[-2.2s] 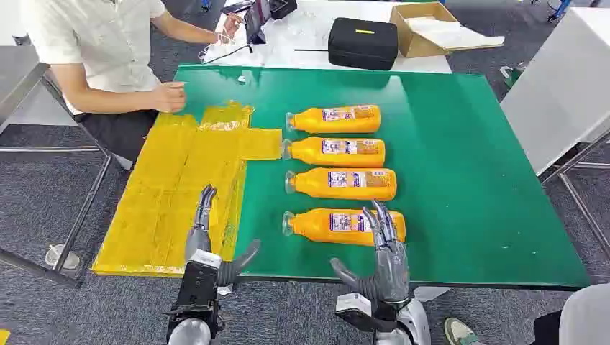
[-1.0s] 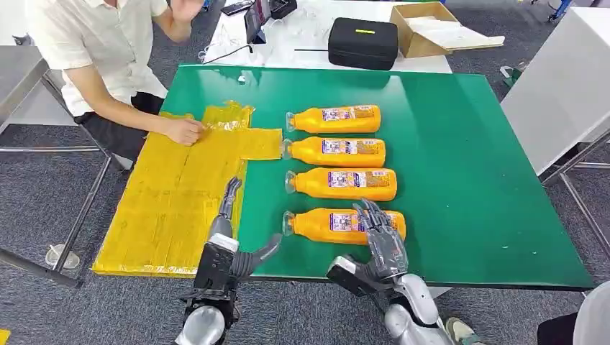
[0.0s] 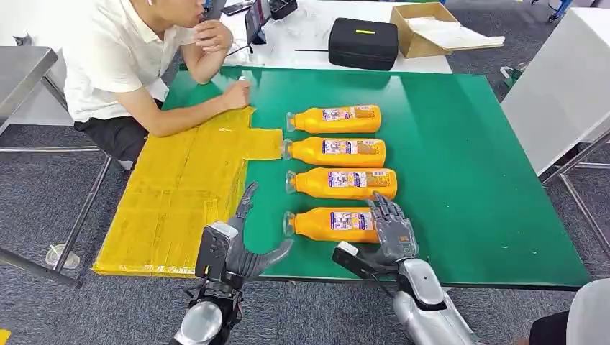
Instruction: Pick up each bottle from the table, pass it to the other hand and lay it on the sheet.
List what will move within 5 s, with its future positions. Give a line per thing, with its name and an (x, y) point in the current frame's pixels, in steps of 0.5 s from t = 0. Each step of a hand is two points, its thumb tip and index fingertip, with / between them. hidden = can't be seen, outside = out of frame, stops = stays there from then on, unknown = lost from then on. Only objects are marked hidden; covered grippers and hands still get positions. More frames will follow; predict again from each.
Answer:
orange detergent bottle: (347, 225) (347, 221) (348, 216) (343, 218) (341, 212) (339, 204) (304, 203) (286, 206) (268, 210) stops
left robot hand: (290, 242)/(255, 184) (289, 233)/(250, 180) (288, 229)/(248, 174) (271, 220)/(225, 172) (266, 227)/(227, 186) (265, 239)/(236, 202) (281, 250)/(258, 198) (277, 245)/(246, 199) (272, 239)/(234, 200) (273, 235)/(229, 199) (280, 233)/(236, 196)
right robot hand: (355, 252)/(368, 200) (361, 244)/(366, 201) (367, 236)/(366, 202) (363, 243)/(366, 206) (358, 242)/(368, 204) (352, 239)/(368, 200) (321, 236)/(335, 194) (302, 242)/(313, 198) (282, 247)/(291, 201) (272, 249)/(284, 203) (277, 250)/(289, 206)
human hand on the right: (203, 28)/(194, 27) (202, 32)/(194, 32) (201, 39)/(193, 40) (196, 40)/(187, 42) (193, 39)/(184, 41) (191, 37)/(182, 39) (191, 37)/(182, 39) (191, 37)/(183, 39) stops

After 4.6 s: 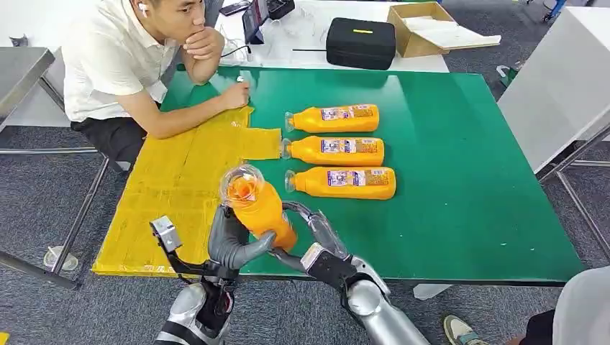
orange detergent bottle: (260, 209) (267, 210) (277, 220) (254, 221) (242, 220) (235, 219) (233, 219) (220, 215) stops
left robot hand: (273, 234)/(229, 198) (281, 232)/(238, 196) (291, 241)/(253, 200) (275, 233)/(234, 199) (262, 229)/(234, 197) (252, 227)/(242, 196) (247, 231)/(248, 196) (237, 229)/(242, 196) (234, 228)/(239, 184) stops
right robot hand: (272, 249)/(283, 203) (278, 250)/(290, 207) (284, 260)/(300, 215) (277, 275)/(290, 210) (292, 274)/(299, 205) (312, 270)/(314, 201) (316, 266)/(315, 199) (303, 263)/(317, 195) (291, 258)/(315, 194) (290, 259)/(313, 196) (290, 263)/(312, 199)
human hand with red bead bracelet: outside outside outside outside outside (593, 141)/(579, 145) (559, 147)/(548, 156) (541, 152)/(531, 165) (536, 158)/(526, 172) (561, 139)/(551, 148) (584, 124)/(572, 130)

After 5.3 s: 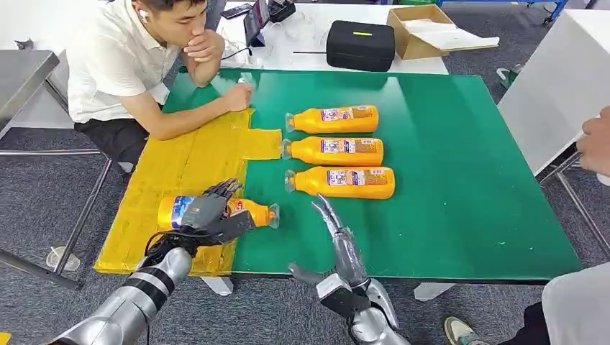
orange detergent bottle: (216, 213) (218, 214) (218, 214) (218, 214) (218, 214) (218, 213) (207, 190) (195, 167) (186, 148) stops
orange detergent bottle: (343, 183) (343, 183) (343, 182) (343, 181) (363, 213) (368, 208) (370, 204) (372, 200) (365, 198) (322, 199) (291, 198)
left robot hand: (238, 231)/(241, 184) (248, 244)/(248, 190) (253, 240)/(231, 187) (257, 235)/(213, 184) (265, 233)/(223, 183) (273, 233)/(229, 180) (274, 233)/(231, 179) (276, 234)/(234, 179) (278, 236)/(239, 180) (284, 241)/(255, 191) (287, 237)/(254, 189)
right robot hand: (291, 267)/(312, 203) (291, 268)/(314, 204) (321, 259)/(338, 202) (351, 251)/(362, 199) (376, 233)/(379, 184) (376, 228)/(383, 178) (380, 224)/(386, 180) (385, 220)/(389, 182) (380, 221)/(383, 186) (335, 238)/(341, 194) (299, 241)/(310, 194)
human hand on the left: (247, 84)/(253, 88) (248, 84)/(254, 88) (273, 128)/(278, 137) (298, 172)/(302, 186) (321, 204)/(324, 219) (255, 202)/(258, 218) (250, 167)/(254, 179) (245, 131)/(249, 141) (240, 102)/(246, 109) (239, 100)/(245, 106) (245, 89)/(250, 97)
human hand on the right: (195, 39)/(188, 42) (195, 39)/(188, 42) (198, 34)/(191, 36) (201, 30)/(194, 30) (214, 37)/(209, 40) (205, 26)/(197, 25) (188, 20)/(184, 16) (172, 14)/(171, 7) (160, 11)/(161, 2) (170, 17)/(164, 11) (174, 15)/(167, 10)

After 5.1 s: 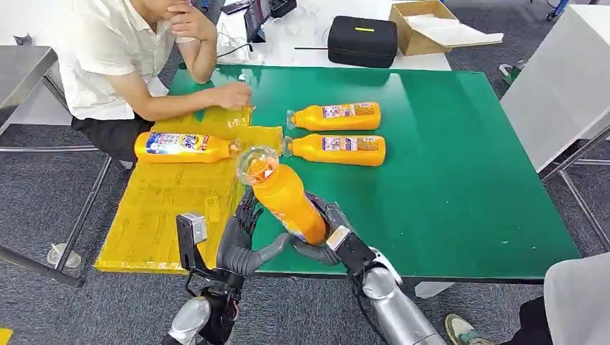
orange detergent bottle: (285, 198) (278, 201) (271, 204) (263, 206) (254, 208) (246, 209) (225, 203) (187, 186) (188, 193) (188, 199) (189, 205)
orange detergent bottle: (335, 152) (342, 167) (349, 183) (354, 196) (354, 205) (354, 215) (355, 220) stops
left robot hand: (287, 235)/(254, 188) (285, 228)/(246, 191) (282, 221)/(238, 195) (278, 216)/(230, 197) (270, 211)/(221, 196) (262, 207)/(212, 194) (245, 201)/(199, 184) (213, 193)/(181, 160) (213, 204)/(195, 166) (213, 216)/(209, 172) (213, 225)/(219, 177)
right robot hand: (293, 241)/(304, 193) (288, 243)/(298, 197) (283, 246)/(292, 201) (279, 249)/(288, 202) (276, 255)/(286, 200) (273, 261)/(284, 198) (286, 263)/(299, 197) (323, 260)/(339, 197) (317, 265)/(328, 201) (311, 269)/(318, 205) (306, 273)/(309, 208)
human hand on the left: (247, 87)/(251, 95) (270, 122)/(271, 133) (292, 156)/(292, 172) (299, 169)/(298, 185) (281, 148)/(282, 161) (263, 128)/(266, 136) (253, 116)/(257, 122) stops
human hand on the right: (174, 14)/(168, 9) (183, 15)/(177, 10) (192, 16)/(185, 12) (194, 17)/(187, 12) (186, 15)/(179, 10) (177, 13)/(171, 8) (172, 14)/(165, 8) (172, 17)/(164, 12) (173, 17)/(166, 12) stops
human hand with red bead bracelet: outside outside outside outside outside outside outside (589, 115)/(571, 130) (568, 124)/(552, 137) (547, 133)/(533, 145) (547, 131)/(534, 141)

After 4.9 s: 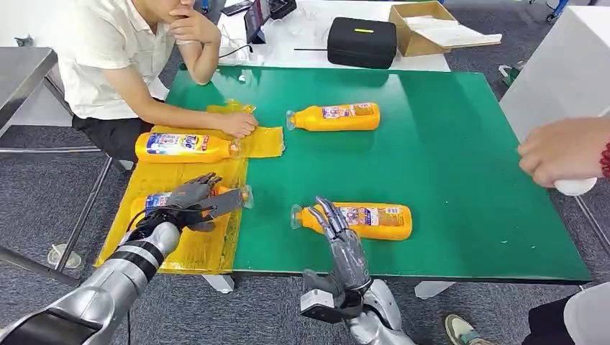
orange detergent bottle: (186, 148) (186, 148) (186, 148) (186, 148) (186, 148) (186, 148) (189, 145) (197, 130) (203, 119) stops
orange detergent bottle: (189, 205) (192, 207) (196, 210) (192, 203) (180, 186) (174, 175) (178, 168) (186, 151) (194, 140) stops
orange detergent bottle: (355, 220) (355, 220) (355, 220) (355, 220) (355, 220) (355, 220) (354, 219) (353, 214) (352, 208) (349, 203) (333, 202)
left robot hand: (213, 225)/(220, 177) (217, 226)/(221, 177) (230, 229)/(230, 178) (247, 232)/(235, 177) (269, 241)/(240, 179) (285, 242)/(246, 177) (290, 240)/(251, 174) (293, 240)/(254, 174) (293, 238)/(255, 172) (288, 234)/(251, 178) (287, 235)/(250, 188)
right robot hand: (306, 273)/(309, 208) (306, 275)/(309, 212) (303, 281)/(311, 219) (315, 278)/(325, 221) (353, 262)/(353, 213) (377, 247)/(371, 203) (378, 241)/(375, 193) (380, 238)/(380, 190) (378, 231)/(379, 192) (368, 234)/(377, 197) (348, 238)/(362, 199)
human hand on the left: (253, 116)/(257, 123) (253, 116)/(257, 123) (250, 111)/(255, 118) (232, 116)/(239, 124) (199, 145)/(206, 157) (185, 143)/(196, 163) (194, 137)/(205, 162) (201, 120)/(213, 140) (214, 105)/(223, 125) (268, 106)/(271, 123) (305, 119)/(305, 135)
human hand on the right: (176, 17)/(170, 12) (177, 18)/(169, 13) (167, 15)/(162, 9) (158, 11)/(155, 2) (165, 9)/(160, 2) (169, 8)/(162, 1) (170, 8)/(163, 1) (170, 9)/(164, 3) (173, 13)/(166, 7) (178, 14)/(172, 8) (185, 14)/(178, 8)
human hand with red bead bracelet: (531, 140)/(518, 151) (579, 112)/(564, 123) outside outside outside outside outside outside outside outside outside

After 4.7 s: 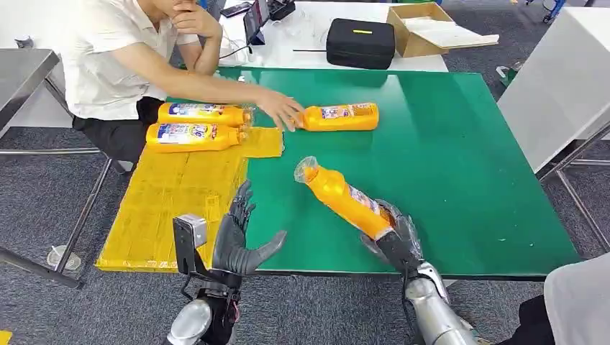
orange detergent bottle: (347, 201) (323, 202) (299, 203) (276, 204) (258, 206) (246, 202) (210, 195) (174, 188) (190, 201) stops
orange detergent bottle: (335, 118) (341, 132) (348, 145) (352, 174) (352, 215) stops
left robot hand: (284, 233)/(248, 182) (290, 237)/(252, 192) (295, 241)/(256, 201) (295, 238)/(252, 205) (288, 224)/(238, 201) (273, 219)/(226, 194) (235, 210)/(204, 180) (197, 201)/(182, 165) (203, 218)/(205, 182) (201, 225)/(216, 177) (200, 228)/(213, 178)
right robot hand: (362, 237)/(376, 200) (338, 238)/(352, 199) (315, 239)/(329, 198) (294, 243)/(305, 198) (278, 251)/(284, 199) (277, 259)/(288, 196) (311, 251)/(329, 192) (344, 243)/(370, 187) (360, 241)/(370, 185) (358, 240)/(363, 185) (354, 238)/(356, 182)
human hand on the left: (301, 109)/(301, 125) (307, 126)/(307, 142) (313, 144)/(314, 159) (313, 169)/(312, 183) (300, 192)/(295, 205) (266, 168)/(258, 178) (202, 171)/(192, 186) (139, 174)/(125, 194) (136, 181)/(123, 201) stops
human hand on the right: (180, 12)/(173, 7) (188, 15)/(182, 10) (196, 17)/(190, 13) (204, 20)/(199, 16) (211, 22)/(206, 18) (203, 19)/(198, 14) (180, 16)/(178, 10) (157, 13)/(157, 5) (167, 13)/(167, 4) (157, 19)/(158, 11) (162, 18)/(163, 10)
human hand with red bead bracelet: outside outside outside outside outside outside outside (539, 120)/(524, 132) (533, 134)/(523, 147) (529, 144)/(521, 158) (567, 111)/(555, 116)

